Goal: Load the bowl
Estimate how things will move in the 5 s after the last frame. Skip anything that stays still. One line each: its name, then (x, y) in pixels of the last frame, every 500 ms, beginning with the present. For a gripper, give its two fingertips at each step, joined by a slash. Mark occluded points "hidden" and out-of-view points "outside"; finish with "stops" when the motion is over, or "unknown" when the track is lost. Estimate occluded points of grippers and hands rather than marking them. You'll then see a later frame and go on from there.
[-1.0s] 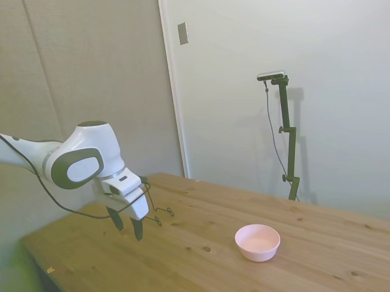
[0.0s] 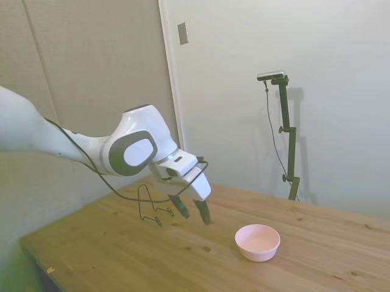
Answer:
pink bowl: (258, 243) (258, 243) (258, 243) (258, 243) (236, 230) (214, 216) (192, 203) (183, 196) (164, 187) (155, 192) (155, 196)
gripper: (210, 222)/(191, 216) (245, 229)/(226, 222) (257, 245)/(239, 238) (255, 245)/(239, 238) (248, 244)/(242, 241) (234, 231)/(233, 231) (184, 198)/(184, 198) (170, 188)/(170, 188) (151, 177)/(151, 177) (146, 182)/(146, 182) (146, 184)/(146, 184)

